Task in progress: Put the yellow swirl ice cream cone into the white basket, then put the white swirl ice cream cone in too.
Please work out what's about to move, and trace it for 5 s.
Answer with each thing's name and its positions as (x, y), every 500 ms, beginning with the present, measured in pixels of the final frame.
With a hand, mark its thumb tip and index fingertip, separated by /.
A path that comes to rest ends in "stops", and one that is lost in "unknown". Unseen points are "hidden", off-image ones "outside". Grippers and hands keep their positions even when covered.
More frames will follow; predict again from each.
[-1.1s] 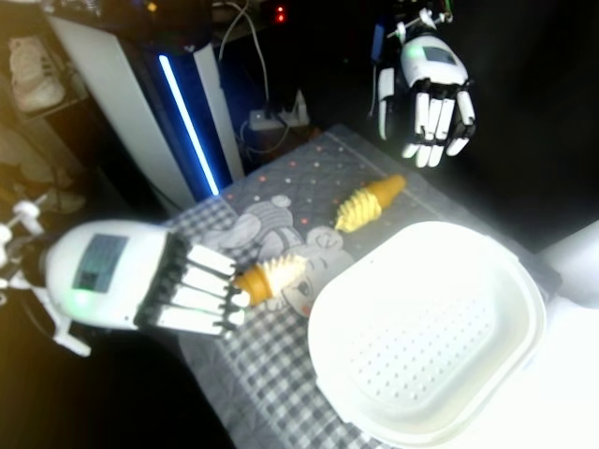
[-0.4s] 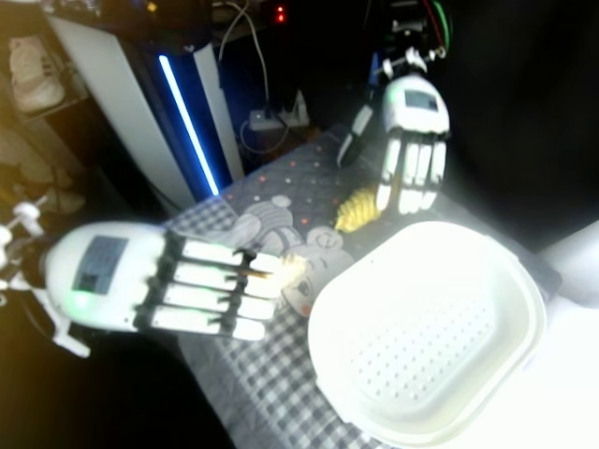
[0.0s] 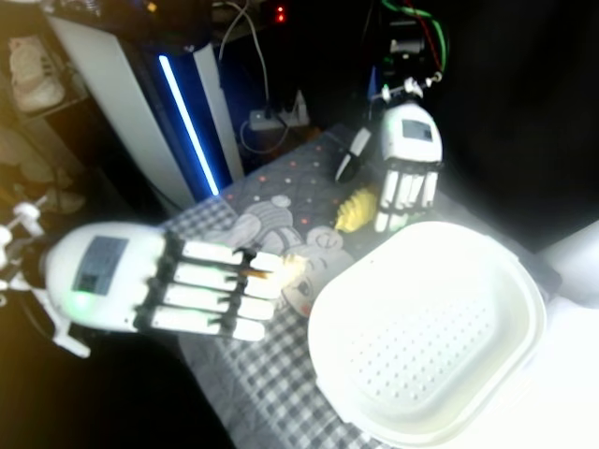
yellow swirl ice cream cone: (369, 203) (369, 204) (362, 203) (383, 168) (445, 209) (445, 243) (437, 275) (439, 300) stops
white swirl ice cream cone: (264, 280) (264, 280) (264, 280) (264, 280) (264, 280) (264, 280) (263, 281) (257, 288) (258, 291) hidden hidden
left robot hand: (204, 254)/(281, 264) (207, 254)/(283, 265) (206, 257)/(282, 267) (206, 259)/(281, 272) (214, 262)/(286, 277) (219, 252)/(290, 259) (224, 241)/(294, 239) (235, 240)/(307, 225) (249, 251)/(318, 243) (254, 258)/(309, 252) (259, 265)/(300, 260)
right robot hand: (338, 180)/(379, 230) (341, 194)/(386, 237) (340, 198)/(368, 233) (360, 164)/(391, 198) (406, 212)/(474, 237) (395, 207)/(473, 245) (378, 189)/(462, 238) (368, 129)/(447, 136) (365, 130)/(446, 140) (363, 129)/(441, 141) (362, 128)/(436, 142)

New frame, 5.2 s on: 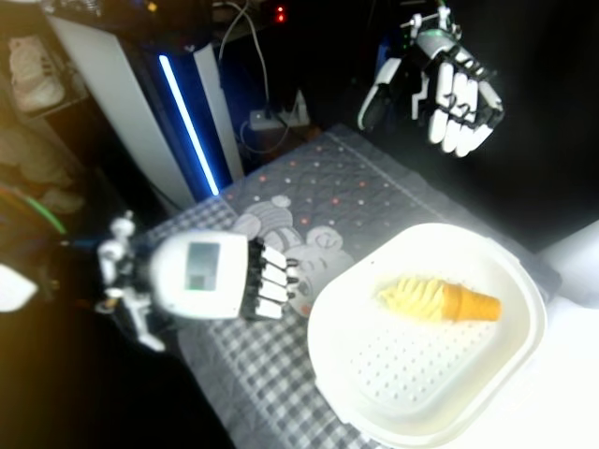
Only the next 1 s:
left robot hand: (260, 267)/(298, 263) (340, 276)/(381, 269) (404, 283)/(447, 273)

